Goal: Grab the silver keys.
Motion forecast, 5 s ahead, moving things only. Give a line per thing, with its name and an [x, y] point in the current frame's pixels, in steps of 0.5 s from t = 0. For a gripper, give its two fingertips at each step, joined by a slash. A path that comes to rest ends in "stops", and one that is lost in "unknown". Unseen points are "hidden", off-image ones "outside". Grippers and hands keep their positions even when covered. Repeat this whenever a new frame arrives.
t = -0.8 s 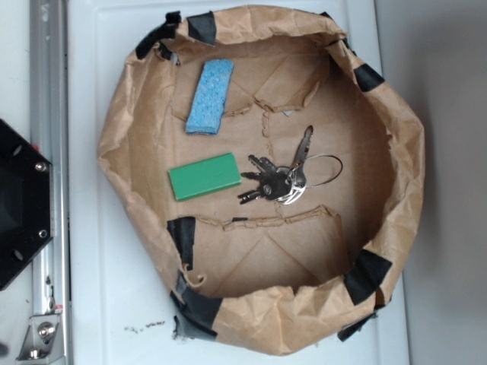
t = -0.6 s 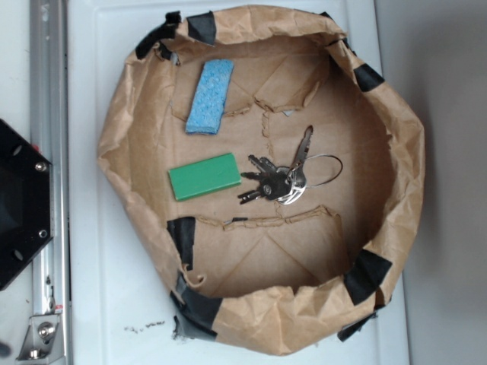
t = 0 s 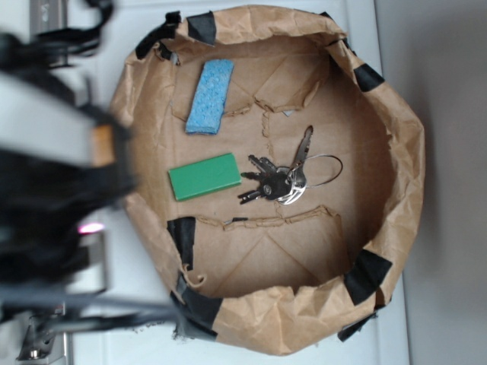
robot's right gripper: [58, 160]/[58, 278] [212, 139]/[207, 236] [271, 145]/[258, 223] [287, 149]/[277, 221] [293, 128]/[290, 197] [295, 118]/[298, 188] [295, 118]/[297, 188] [299, 125]/[301, 194] [315, 131]/[314, 198] [313, 128]/[313, 193] [307, 144]/[311, 206]

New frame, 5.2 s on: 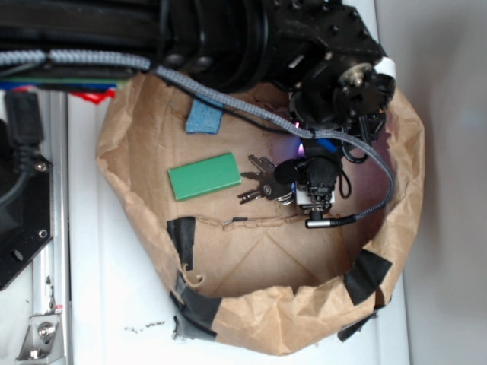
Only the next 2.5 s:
bunch of silver keys: [283, 176] [282, 173] [275, 162] [255, 145] [234, 129] [217, 116]
robot's right gripper: [309, 146]/[314, 208] [307, 155]/[309, 194] [307, 159]/[308, 178] [307, 157]/[309, 175] [289, 154]/[290, 173] [240, 135]/[235, 156]

